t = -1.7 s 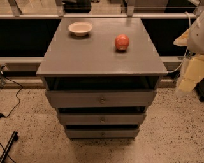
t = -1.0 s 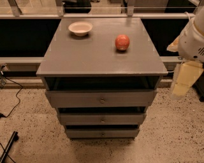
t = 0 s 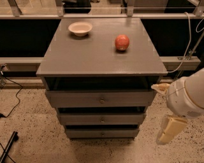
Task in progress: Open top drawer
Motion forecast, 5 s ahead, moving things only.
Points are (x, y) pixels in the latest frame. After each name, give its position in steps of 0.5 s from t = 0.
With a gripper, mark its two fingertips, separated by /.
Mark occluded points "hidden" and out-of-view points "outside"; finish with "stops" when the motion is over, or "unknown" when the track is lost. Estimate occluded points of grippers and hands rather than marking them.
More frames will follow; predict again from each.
robot gripper with yellow fingers: (152, 87)/(160, 143) (145, 90)/(150, 142) (137, 94)/(140, 141) (132, 92)/(133, 135) (129, 88)/(130, 127) (126, 86)/(129, 122) (124, 84)/(129, 118) (124, 84)/(128, 115) (123, 86)/(127, 113) (124, 89)/(127, 114) (125, 94)/(129, 122)

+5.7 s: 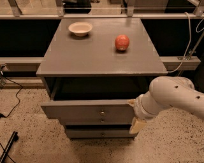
grey top drawer: (101, 98) (101, 98) (101, 98) (101, 98) (101, 98) (101, 98) (101, 98) (101, 99) (101, 103) stops
robot gripper with yellow fingers: (128, 102)/(131, 133) (128, 107)/(132, 141) (128, 101)/(132, 140) (126, 92)/(130, 135) (121, 89)/(126, 128) (120, 91)/(124, 127) (120, 95)/(122, 123) (119, 98)/(120, 120) (121, 105)/(123, 123) (124, 106)/(127, 129) (126, 105)/(130, 129)

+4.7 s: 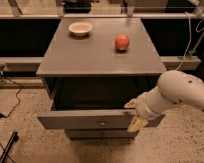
grey top drawer: (101, 104) (101, 104) (101, 104) (101, 104) (101, 104) (101, 105) (101, 105) (101, 110) (101, 112) stops
robot gripper with yellow fingers: (125, 107)/(129, 131) (126, 104)/(129, 123) (126, 101)/(127, 103) (119, 99)/(120, 102) (115, 102)/(116, 104) (114, 106)/(115, 108) (114, 108)/(115, 110) (115, 112)/(116, 115) (115, 113)/(116, 116) (117, 118)/(118, 121) (118, 121)/(120, 124)

